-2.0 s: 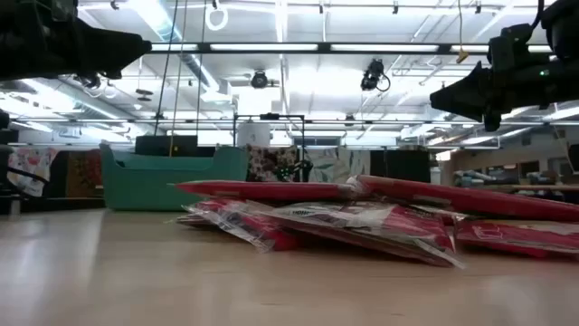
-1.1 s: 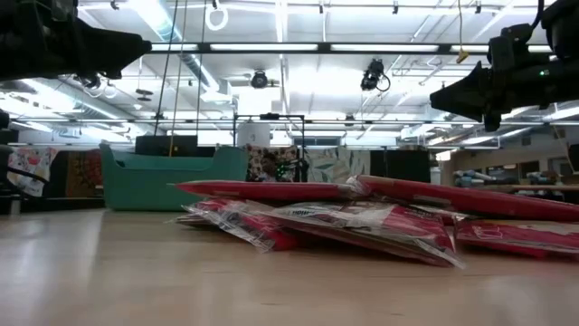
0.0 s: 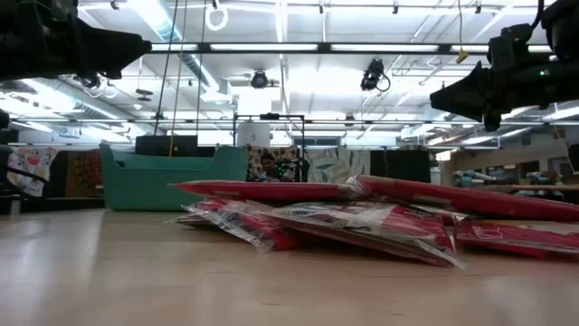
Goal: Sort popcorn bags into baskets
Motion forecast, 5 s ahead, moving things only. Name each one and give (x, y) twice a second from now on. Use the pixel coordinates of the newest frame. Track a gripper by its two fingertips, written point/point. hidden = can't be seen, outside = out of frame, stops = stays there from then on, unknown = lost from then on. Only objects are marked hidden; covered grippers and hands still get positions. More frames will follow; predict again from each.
red popcorn bag: (267, 190) (267, 190) (267, 190) (267, 190) (267, 190) (267, 190) (267, 190) (272, 188) (278, 186) (267, 167) (229, 124)
red popcorn bag: (470, 199) (470, 199) (470, 199) (470, 199) (470, 199) (470, 199) (470, 199) (472, 199) (473, 199) (478, 200) (488, 202)
left gripper: (150, 44)/(150, 47) (150, 44)/(150, 47) (136, 25)/(148, 40) (140, 13)/(154, 35) (151, 16)/(169, 40) (179, 71)/(183, 70) (184, 135)/(209, 116) (195, 164)/(218, 145) (209, 184)/(223, 169) (210, 172)/(218, 161) (191, 113)/(196, 106)

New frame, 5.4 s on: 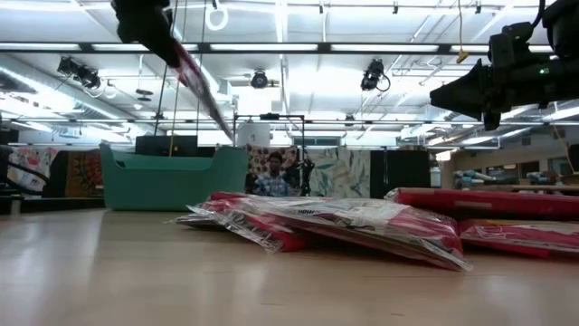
red popcorn bag: (199, 89) (197, 110) (191, 152) (185, 158) hidden hidden hidden hidden hidden hidden hidden
red popcorn bag: (270, 204) (270, 204) (270, 204) (270, 204) (270, 204) (270, 204) (270, 205) (270, 206) (267, 187) (232, 163) (198, 140)
red popcorn bag: (274, 225) (274, 225) (274, 225) (274, 225) (274, 225) (274, 225) (274, 225) (274, 225) (285, 205) (285, 215) (286, 226)
red popcorn bag with nutrition label: (364, 228) (364, 228) (364, 228) (364, 228) (364, 228) (364, 228) (364, 228) (364, 227) (382, 217) (383, 224) (384, 231)
red popcorn bag: (496, 204) (496, 204) (496, 204) (496, 204) (496, 204) (496, 204) (496, 204) (496, 204) (506, 202) stops
left gripper: (175, 66)/(179, 62) (176, 89)/(182, 85) (172, 138)/(180, 134) (168, 137)/(174, 133) (194, 126)/(197, 120) (230, 133)/(237, 129) (233, 201)/(251, 185) (220, 208)/(240, 197) (214, 168)/(223, 163) (186, 145)/(194, 141) (159, 121)/(165, 119)

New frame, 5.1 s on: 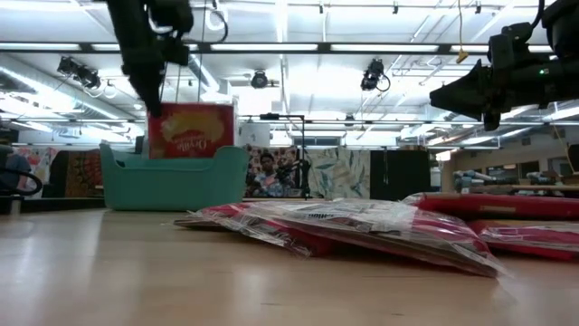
red popcorn bag: (191, 135) (170, 163) hidden hidden hidden hidden hidden hidden hidden hidden hidden
red popcorn bag with nutrition label: (385, 233) (385, 233) (385, 233) (385, 233) (385, 233) (385, 233) (385, 233) (393, 232) (400, 232) stops
left gripper: (154, 116)/(159, 114) (135, 145)/(140, 143) (157, 147)/(162, 144) (204, 134)/(208, 132) (246, 143)/(250, 139) (289, 177)/(294, 169) (334, 200)/(339, 186) (350, 210)/(359, 200) (318, 193)/(328, 188) (267, 162)/(276, 156) (216, 130)/(224, 125)

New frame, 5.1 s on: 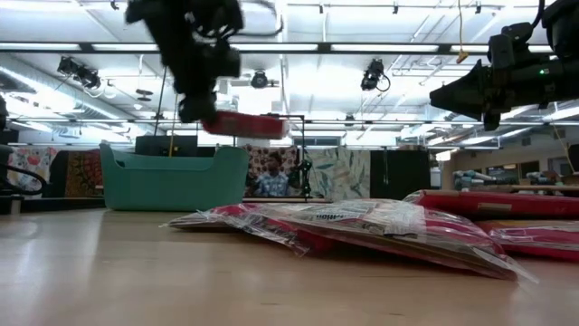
red popcorn bag: (244, 125) (193, 154) hidden hidden hidden hidden hidden hidden hidden hidden hidden
red popcorn bag: hidden hidden hidden hidden hidden hidden hidden hidden (324, 184) (293, 135) (236, 127)
left gripper: (206, 124)/(214, 119) (167, 157)/(176, 151) (176, 148)/(186, 139) (218, 148)/(228, 138) (265, 170)/(274, 160) (295, 199)/(306, 190) (291, 214)/(306, 203) (295, 217)/(308, 212) (291, 188)/(299, 183) (261, 132)/(268, 127) (207, 129)/(215, 123)

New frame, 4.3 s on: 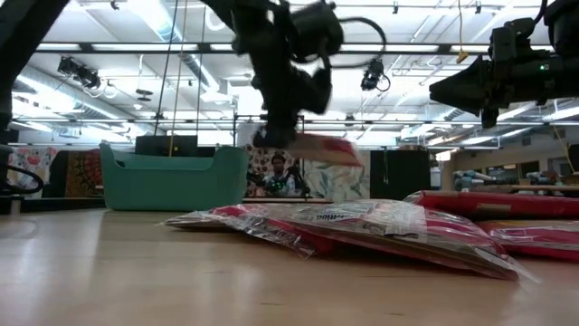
red popcorn bag: (318, 149) (256, 112) (206, 149) hidden hidden hidden hidden hidden hidden hidden hidden
red popcorn bag: (291, 228) (291, 228) (291, 228) (291, 228) (291, 228) (291, 228) (291, 228) (292, 228) (297, 229) (292, 194) (262, 102)
red popcorn bag with nutrition label: (403, 235) (403, 235) (403, 235) (403, 235) (403, 235) (403, 235) (403, 235) (403, 235) (404, 235) (421, 239) (461, 247)
left gripper: (285, 146)/(292, 140) (225, 111)/(233, 106) (179, 155)/(188, 148) (184, 155)/(194, 146) (187, 163)/(201, 151) (186, 181)/(210, 166) (184, 199)/(218, 180) (196, 218)/(235, 194) (226, 230)/(254, 208) (234, 187)/(244, 177) (214, 80)/(220, 75)

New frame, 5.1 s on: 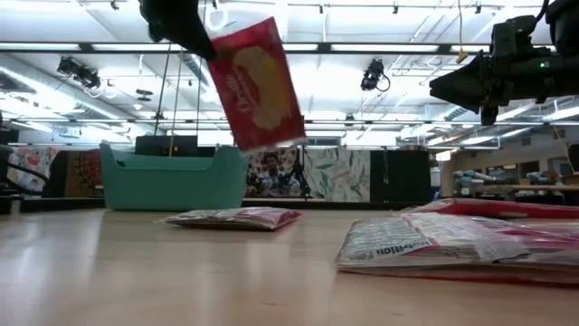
red popcorn bag: (256, 84) (238, 99) (219, 116) (198, 138) hidden hidden hidden hidden hidden hidden hidden
left gripper: (210, 59)/(215, 54) (200, 75)/(205, 71) (185, 95)/(192, 92) (164, 121)/(176, 118) (161, 124)/(173, 121) (184, 125)/(195, 118) (182, 160)/(201, 161) (200, 190)/(224, 180) (197, 223)/(222, 205) (200, 226)/(213, 215) (198, 217)/(204, 211)

